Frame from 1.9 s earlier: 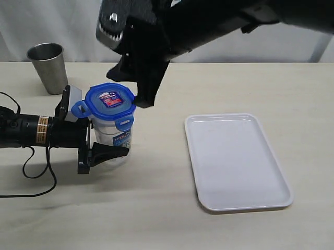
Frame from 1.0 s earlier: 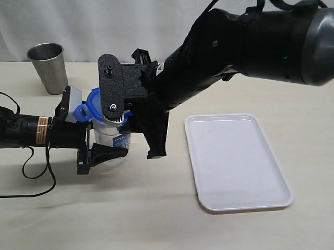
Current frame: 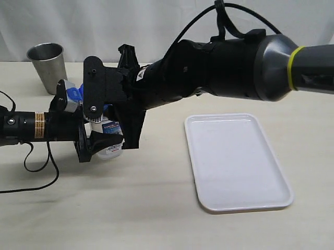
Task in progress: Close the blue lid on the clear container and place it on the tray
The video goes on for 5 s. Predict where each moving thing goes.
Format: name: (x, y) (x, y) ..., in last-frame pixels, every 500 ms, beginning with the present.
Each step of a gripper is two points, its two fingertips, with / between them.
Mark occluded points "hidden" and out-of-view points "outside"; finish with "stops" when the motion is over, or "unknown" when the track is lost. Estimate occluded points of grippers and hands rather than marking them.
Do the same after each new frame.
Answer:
clear plastic container: (106, 127) (106, 126) (108, 126) (112, 127) (117, 127) (118, 127) (118, 126) (117, 125) (116, 124) (116, 124) (119, 125)
blue lid: (102, 97) (102, 96) (108, 96) (123, 97) (131, 98) (133, 99) (133, 100) (133, 101) (133, 101) (135, 103) (140, 115)
robot's left gripper: (117, 116)/(125, 141) (117, 115)/(125, 139) (120, 114)/(127, 140) (121, 115)/(128, 141) (122, 114)/(129, 140) (124, 117)/(129, 144) (123, 115)/(129, 142) (121, 117)/(128, 144) (121, 117)/(128, 143) (119, 116)/(127, 142) (124, 110)/(128, 143)
robot's right gripper: (113, 123)/(112, 106) (113, 118)/(113, 104) (117, 122)/(119, 100) (138, 117)/(144, 99) (142, 89)/(153, 76) (115, 71)/(131, 67) (112, 91)/(128, 84) (112, 101)/(127, 92) (112, 104)/(125, 95) (118, 106)/(128, 96) (103, 107)/(114, 85)

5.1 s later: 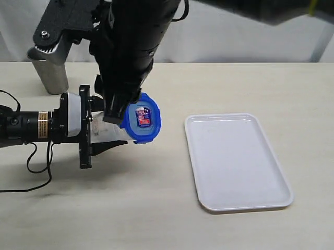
clear plastic container: (119, 125) (117, 127) (112, 136) (110, 138) (110, 136) (112, 128) (113, 120) (110, 103) (137, 109) (183, 96) (205, 88)
blue lid: (141, 118) (139, 124) (131, 139) (127, 144) (123, 144) (119, 129) (113, 92) (105, 68) (148, 84) (214, 98) (244, 106)
robot's left gripper: (126, 108)/(127, 143) (127, 110)/(127, 146) (127, 119)/(124, 154) (125, 119)/(123, 155) (125, 120)/(122, 158) (126, 114)/(127, 150) (122, 104)/(131, 131) (118, 94)/(131, 111) (121, 100)/(136, 121) (189, 78)/(191, 114) (206, 81)/(185, 108)
robot's right gripper: (111, 102)/(118, 75) (144, 114)/(144, 89) (130, 127)/(129, 111) (129, 134)/(128, 120) (126, 142)/(125, 130) (114, 114)/(116, 102) (129, 67)/(137, 52) (152, 32)/(154, 30) (201, 25)/(203, 23) outside outside

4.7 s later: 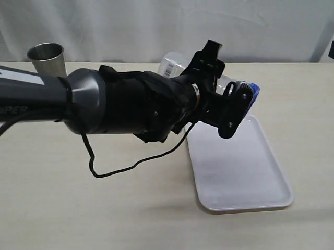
clear plastic container: (206, 85) (204, 89) (203, 93) (201, 97) (231, 121) (222, 116) (210, 109) (218, 116) (235, 115) (246, 108) (235, 118)
blue lid: (246, 103) (242, 109) (239, 115) (235, 121) (266, 125) (257, 124) (247, 120) (257, 123) (270, 106) (264, 77) (240, 85)
robot's left gripper: (214, 66)/(199, 101) (207, 83)/(187, 111) (212, 85)/(188, 111) (212, 83)/(191, 111) (232, 112)/(232, 149) (214, 101)/(213, 136) (220, 85)/(194, 109) (216, 82)/(192, 108) (241, 118)/(245, 155) (258, 85)/(275, 114) (236, 109)/(255, 130)

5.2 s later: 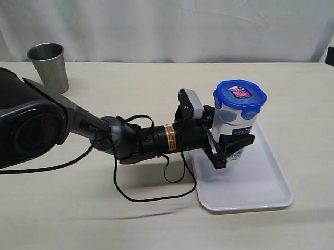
clear plastic container: (234, 127) (233, 133) (232, 136) (231, 137) (231, 138) (231, 142) stops
blue lid: (240, 96) (242, 105) (238, 109) (238, 109) (238, 110) (239, 114) stops
robot's left gripper: (239, 114)/(256, 137) (238, 120)/(254, 145) (237, 116)/(256, 148) (234, 120)/(248, 155) (233, 126)/(243, 167) (210, 117)/(216, 155) (172, 110)/(181, 134) (174, 106)/(175, 111) (141, 85)/(142, 86) (78, 41)/(80, 41) outside
robot's right gripper: outside (332, 52)/outside (323, 53)/(325, 53) (322, 54)/(324, 54) (321, 54)/(324, 54) (321, 54)/(324, 54) (321, 54)/(324, 54) (321, 54)/(324, 54) (321, 54)/(324, 54) (326, 49)/(329, 48) outside

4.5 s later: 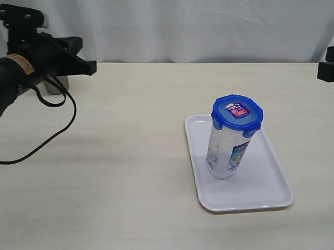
robot's left gripper: (78, 41)/(80, 41) outside outside outside outside outside outside outside outside outside outside
robot's right gripper: (326, 49)/(329, 48) outside outside stops

